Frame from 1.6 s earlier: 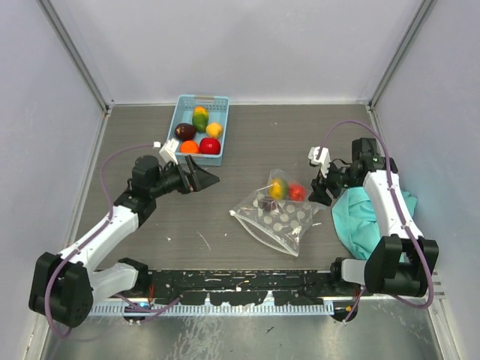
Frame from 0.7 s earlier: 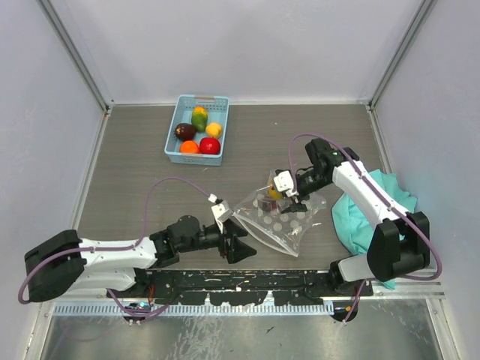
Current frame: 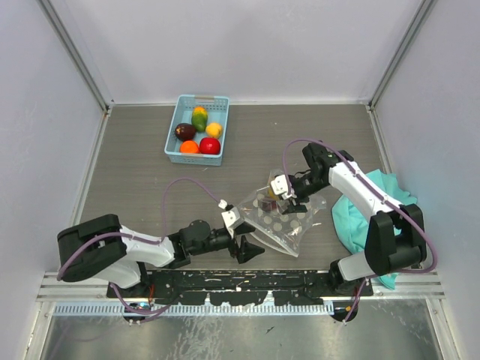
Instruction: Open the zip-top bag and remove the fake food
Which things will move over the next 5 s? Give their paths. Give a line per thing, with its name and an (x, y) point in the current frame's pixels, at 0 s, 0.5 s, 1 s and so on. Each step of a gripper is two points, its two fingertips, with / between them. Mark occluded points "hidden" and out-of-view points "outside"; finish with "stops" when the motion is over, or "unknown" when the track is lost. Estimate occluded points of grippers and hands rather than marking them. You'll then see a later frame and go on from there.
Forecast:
small dark red fruit: (267, 204) (267, 204) (267, 203) (267, 199) (266, 198) (266, 197) (267, 196) (267, 194) (268, 193) (268, 194) (266, 201)
yellow-green mango: (277, 189) (278, 190) (279, 190) (280, 187) (281, 185) (282, 182) (281, 182) (281, 184) (282, 183) (285, 185) (289, 190)
red tomato: hidden hidden (298, 192) (298, 191) (298, 190) (299, 191) (299, 191) (299, 191) (299, 190) (300, 193) (303, 202)
robot's left gripper: (256, 230)/(265, 249) (255, 231)/(263, 243) (260, 225)/(268, 237) (262, 219)/(269, 227) (261, 210)/(269, 218) (262, 209)/(266, 213) (261, 204)/(264, 207) (260, 210)/(263, 213) (262, 211)/(264, 214) (262, 211)/(264, 214) (261, 209)/(267, 217)
robot's right gripper: (282, 213)/(275, 195) (282, 205)/(273, 188) (280, 205)/(271, 191) (280, 202)/(273, 191) (278, 202)/(273, 194) (278, 206)/(276, 202) (278, 210)/(274, 205) (279, 196)/(272, 185) (276, 192)/(269, 184) (275, 195)/(272, 191) (273, 204)/(272, 203)

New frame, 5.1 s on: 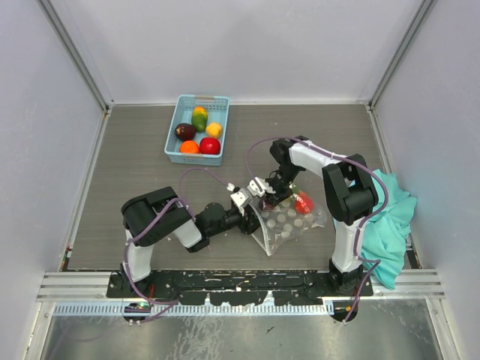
small dark red fruit: (265, 202) (263, 204) (264, 203) (264, 204) (263, 204) (263, 205) (261, 209) (260, 210) (259, 212) (258, 213) (252, 217)
red tomato: (303, 204) (302, 208) (304, 207) (303, 208) (303, 209) (302, 210) (301, 214) stops
robot's left gripper: (261, 209)/(267, 218) (258, 211)/(267, 219) (257, 210)/(265, 219) (256, 209)/(262, 216) (255, 203)/(261, 210) (255, 203)/(265, 214) (250, 205)/(263, 211) (246, 215)/(259, 218) (248, 215)/(263, 217) (253, 213)/(264, 214) (247, 216)/(256, 218)
robot's right gripper: (273, 207)/(272, 206) (271, 210)/(270, 209) (275, 201)/(271, 194) (270, 200)/(262, 189) (267, 204)/(264, 200) (266, 206)/(266, 206) (264, 211)/(264, 211) (264, 211)/(264, 211) (263, 211)/(263, 211) (263, 211)/(263, 211) (267, 208)/(267, 208)

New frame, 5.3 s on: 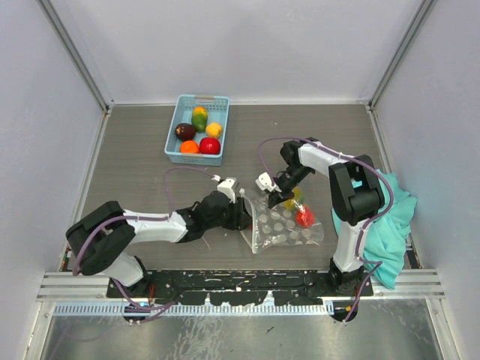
small dark red fruit: (246, 221) (238, 216) (221, 201) (206, 166) (192, 145) (183, 144) (175, 147) stops
robot's left gripper: (243, 218)/(252, 220) (231, 212)/(241, 213) (213, 196)/(223, 197) (199, 165)/(209, 163) (185, 144)/(196, 141) (177, 143)/(188, 141) (165, 142)/(189, 136) (174, 130)/(197, 118) (187, 122)/(209, 106) (179, 117)/(201, 98) (186, 158)/(206, 150)
robot's right gripper: (269, 208)/(269, 208) (268, 206)/(268, 206) (270, 208)/(266, 201) (272, 204)/(266, 195) (270, 196)/(267, 186) (270, 195)/(268, 184) (270, 195)/(268, 184) (272, 196)/(271, 184) (282, 193)/(282, 182) (288, 189)/(290, 178) (288, 186)/(290, 175)

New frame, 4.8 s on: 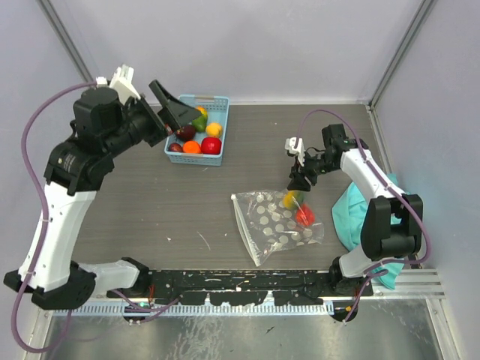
yellow-green mango: (293, 200) (293, 199) (293, 198) (293, 198) (291, 198) (287, 199) (284, 201) (284, 203) (286, 204) (283, 206) (277, 209)
red tomato: (305, 216) (305, 216) (305, 216) (305, 216) (305, 216) (303, 217) (300, 219) (299, 220) (299, 221) (298, 221) (295, 222)
robot's left gripper: (180, 126)/(201, 112) (195, 176)/(213, 171) (209, 195)/(216, 192) (229, 219)/(232, 219) (236, 225)/(238, 224) (243, 222)/(247, 222) (247, 219)/(254, 219) (248, 216)/(255, 217) (250, 215)/(257, 217) (252, 216)/(259, 219) (255, 215)/(261, 217)
robot's right gripper: (288, 188)/(289, 177) (290, 185)/(292, 174) (297, 181)/(302, 171) (299, 193)/(304, 182) (301, 194)/(305, 185) (301, 199)/(303, 195) (295, 206)/(296, 202) (297, 201)/(299, 186) (299, 210)/(290, 188) (293, 210)/(285, 197) (290, 209)/(285, 200)

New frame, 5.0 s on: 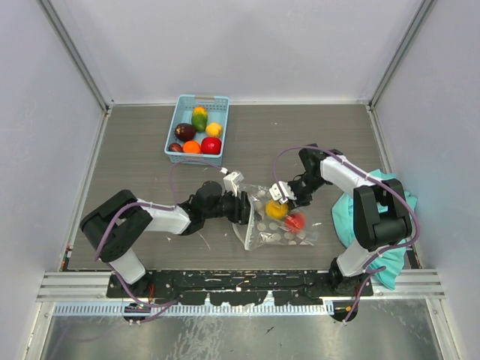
clear polka-dot zip-top bag: (273, 218) (273, 220) (273, 225) (274, 227) (276, 229) (277, 230) (277, 231) (277, 232) (276, 234) stops
yellow-green mango: (277, 209) (272, 211) (271, 217) (273, 216) (272, 216) (267, 221) (264, 224) (261, 224) (257, 226) (249, 225) (237, 222)
robot's left gripper: (255, 214)/(262, 217) (256, 214)/(264, 218) (254, 220)/(264, 231) (250, 220)/(259, 233) (255, 223)/(262, 239) (256, 213)/(267, 233) (257, 212)/(272, 232) (257, 214)/(270, 229) (250, 219)/(263, 234) (246, 226)/(259, 238) (234, 224)/(247, 234)
robot's right gripper: (289, 209)/(285, 201) (282, 206)/(282, 206) (282, 214)/(278, 208) (284, 217)/(275, 200) (283, 220)/(276, 207) (279, 220)/(277, 217) (276, 223)/(276, 222) (275, 223)/(275, 223) (277, 218)/(277, 218) stops

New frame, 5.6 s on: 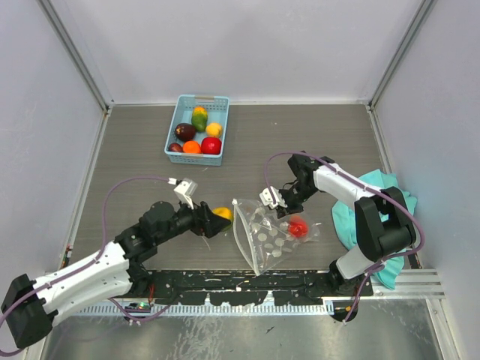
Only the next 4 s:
yellow-green mango: (221, 218) (217, 202) (212, 188) (207, 175) (205, 167) (204, 160) (204, 151) (206, 141) (207, 131)
robot's left gripper: (215, 214)/(229, 220) (210, 199)/(223, 201) (205, 185)/(218, 185) (200, 176)/(213, 173) (198, 167)/(211, 162) (198, 164)/(211, 158) (199, 149)/(212, 142) (201, 140)/(213, 133) (202, 133)/(214, 125)

